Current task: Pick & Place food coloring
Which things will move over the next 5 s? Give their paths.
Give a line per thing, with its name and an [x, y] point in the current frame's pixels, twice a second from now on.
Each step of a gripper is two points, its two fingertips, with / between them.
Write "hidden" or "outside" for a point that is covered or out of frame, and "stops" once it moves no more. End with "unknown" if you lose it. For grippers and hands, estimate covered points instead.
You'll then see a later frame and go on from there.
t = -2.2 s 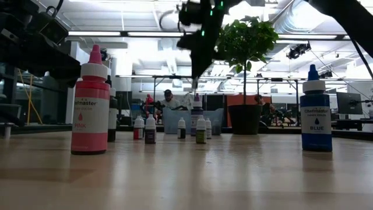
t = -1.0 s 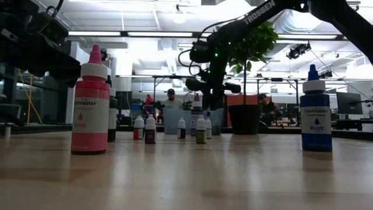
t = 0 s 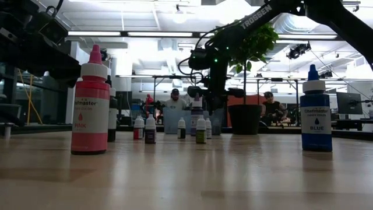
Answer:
robot's right gripper: [211, 116]/[214, 116] [211, 118]/[214, 118] [210, 118]/[214, 118] [207, 117]/[212, 117] [203, 112]/[208, 112] [192, 104]/[196, 105] [173, 95]/[178, 96] [183, 65]/[185, 67] [215, 83]/[216, 86] [209, 101]/[208, 103] [207, 110]/[207, 111]

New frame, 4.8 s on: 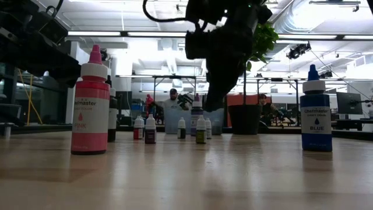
small yellow-green food coloring bottle: [201, 130] [201, 130] [201, 130] [201, 130] [201, 130] [200, 126] [197, 107] [199, 70] [199, 52] [187, 75] [193, 98]
robot's right gripper: [208, 109]/[208, 110] [205, 116]/[205, 117] [203, 122]/[203, 123] [202, 123]/[202, 125] [200, 126]/[201, 128] [200, 127]/[200, 127] [195, 107]/[195, 108] [198, 64]/[199, 66] [198, 47]/[200, 48] [184, 69]/[185, 69] [193, 96]/[195, 97]

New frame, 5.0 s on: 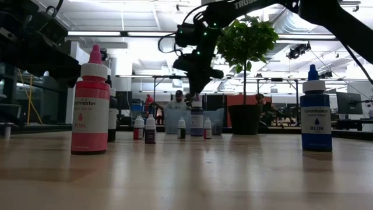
small yellow-green food coloring bottle: [193, 98] [203, 107] hidden hidden hidden hidden hidden hidden hidden hidden hidden
robot's right gripper: [193, 96]/[195, 97] [201, 107]/[204, 107] [201, 117]/[204, 117] [203, 119]/[206, 119] [203, 119]/[206, 119] [202, 119]/[206, 119] [202, 119]/[205, 119] [201, 119]/[206, 119] [196, 113]/[203, 114] [183, 87]/[189, 90] [197, 73]/[203, 77]

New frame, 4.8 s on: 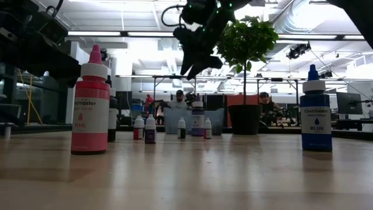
small pink food coloring bottle: [207, 129] [207, 129] [207, 129] [207, 129] [207, 129] [207, 129] [207, 129] [207, 129] [207, 129] [206, 128] [201, 114]
robot's right gripper: [182, 75]/[187, 79] [219, 76]/[223, 80] [215, 103]/[219, 106] [215, 121]/[220, 123] [210, 122]/[216, 124] [206, 123]/[212, 125] [202, 123]/[207, 125] [203, 124]/[207, 125] [205, 125]/[207, 126] [205, 125]/[207, 125] [197, 112]/[198, 113]

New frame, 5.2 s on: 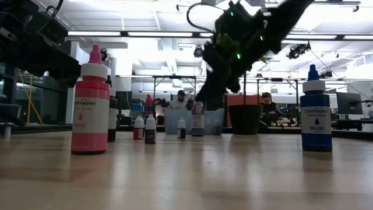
small pink food coloring bottle: [198, 104] [191, 69] [188, 87] [185, 104] [188, 113] hidden hidden hidden hidden hidden hidden
robot's right gripper: [195, 100]/[197, 101] [189, 65]/[190, 66] [184, 78]/[186, 79] [183, 101]/[186, 101] [189, 111]/[192, 111] [199, 114]/[202, 114] [201, 118]/[203, 118] [201, 120]/[205, 120] [199, 119]/[205, 120] [196, 110]/[202, 110] [183, 89]/[187, 90]

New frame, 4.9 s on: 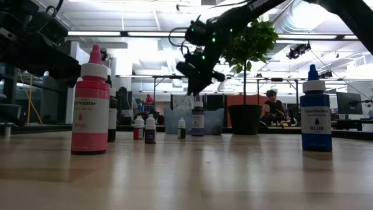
robot's right gripper: [187, 94]/[192, 95] [170, 63]/[172, 66] [186, 60]/[185, 64] [186, 80]/[185, 84] [185, 109]/[184, 109] [184, 120]/[183, 120] [182, 121]/[181, 122] [180, 123]/[180, 124] [181, 128]/[180, 128] [183, 123]/[182, 123] [183, 123]/[182, 123]

